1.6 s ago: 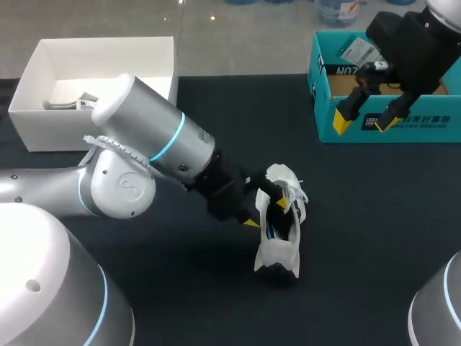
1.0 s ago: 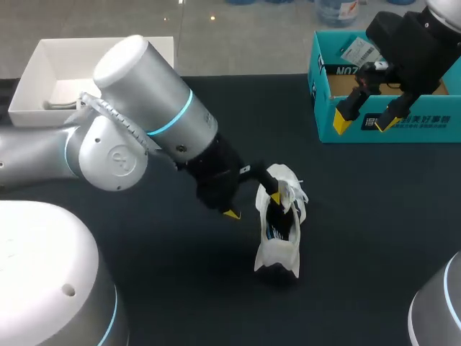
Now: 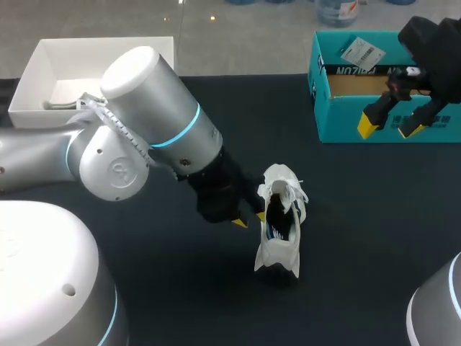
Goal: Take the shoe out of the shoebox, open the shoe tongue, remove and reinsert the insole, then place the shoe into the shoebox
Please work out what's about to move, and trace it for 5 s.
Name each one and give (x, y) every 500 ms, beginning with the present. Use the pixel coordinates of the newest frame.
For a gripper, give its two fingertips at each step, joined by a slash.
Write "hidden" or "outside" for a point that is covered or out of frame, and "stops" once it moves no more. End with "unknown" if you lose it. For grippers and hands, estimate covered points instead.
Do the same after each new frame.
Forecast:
robot's left gripper: (263, 219)/(248, 223) (261, 228)/(261, 228) (268, 233)/(267, 233) (271, 230)/(271, 230) (272, 234)/(271, 234) (277, 234)/(276, 234) (278, 251)/(277, 251) (288, 237)/(287, 236) (281, 247)/(280, 247) (291, 229)/(290, 229) (287, 214)/(287, 214)

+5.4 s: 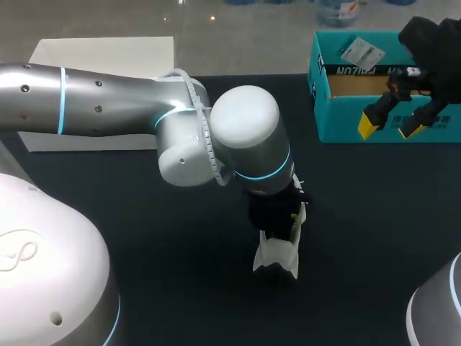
robot's left gripper: (292, 212)/(277, 210) (305, 209)/(269, 205) (306, 190)/(268, 185) (296, 174)/(275, 172) (274, 200)/(274, 200) (265, 175)/(257, 178) (272, 171)/(238, 189) (273, 171)/(237, 189) (263, 174)/(229, 196) (249, 192)/(224, 224) (246, 192)/(225, 225)
robot's right gripper: (364, 136)/(400, 135) (364, 136)/(400, 135) (364, 136)/(400, 135) (364, 136)/(400, 135) (364, 136)/(400, 135) (364, 136)/(400, 135) (364, 136)/(400, 135) (391, 135)/(424, 138) (399, 142)/(432, 146) stops

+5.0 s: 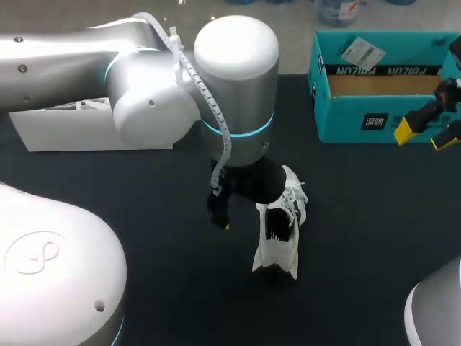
white sneaker: (279, 224) (279, 224) (279, 224) (279, 224) (279, 224) (280, 216) (282, 196) (275, 180) (262, 164) (246, 146) (225, 123)
robot's left gripper: (246, 192)/(225, 225) (251, 214)/(241, 250) (269, 229)/(259, 265) (276, 236)/(267, 270) (283, 238)/(275, 271) (281, 249)/(278, 262) (281, 246)/(281, 250) (269, 225)/(268, 229) (267, 224)/(267, 229) (267, 224)/(267, 229) (229, 172)/(230, 176)

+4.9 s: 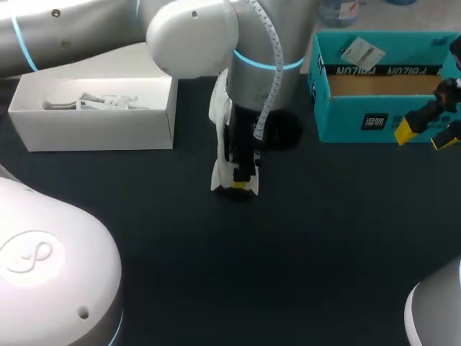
white sneaker: (234, 131) (187, 91) (152, 62) (128, 43) (128, 44) (128, 44) (119, 35) (117, 33) (115, 31) (116, 40) (115, 49)
robot's left gripper: (240, 185)/(240, 189) (186, 129)/(187, 131) (140, 83)/(140, 85) (128, 61)/(129, 63) (129, 60)/(130, 62) (129, 60)/(130, 62) (115, 51)/(114, 52) (86, 39)/(84, 41) (66, 41)/(62, 42) (61, 44)/(57, 44) (53, 43)/(48, 42)

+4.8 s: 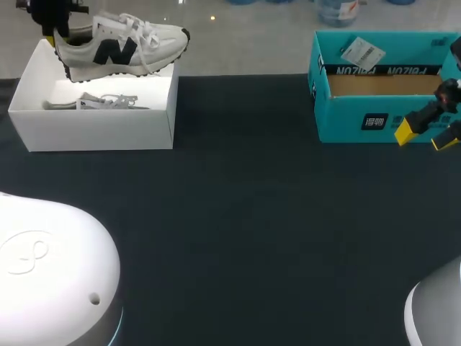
white sneaker: (119, 49) (110, 48) (102, 47) (103, 59) (108, 73) (110, 86) stops
robot's left gripper: (60, 45)/(55, 45) (41, 35)/(37, 35) (42, 30)/(38, 29) (49, 47)/(46, 46) (54, 62)/(50, 61) (60, 77)/(57, 76) (65, 81)/(53, 77) (65, 52)/(31, 47) (59, 52)/(23, 47) (55, 63)/(19, 60) (55, 87)/(19, 85)

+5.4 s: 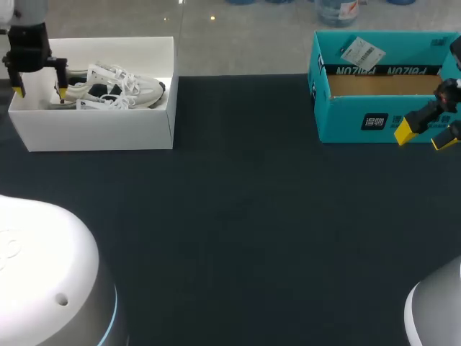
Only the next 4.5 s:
white sneaker: (99, 118) (99, 118) (99, 118) (99, 118) (100, 117) (94, 98) (87, 64) (89, 53) (96, 60) (100, 64)
robot's left gripper: (60, 97)/(25, 97) (61, 102)/(27, 101) (62, 110)/(28, 110) (56, 112)/(35, 111) (47, 110)/(43, 110) (40, 95)/(37, 95) (27, 53)/(23, 53) (23, 40)/(19, 40) (23, 40)/(19, 41) (53, 76)/(49, 76)

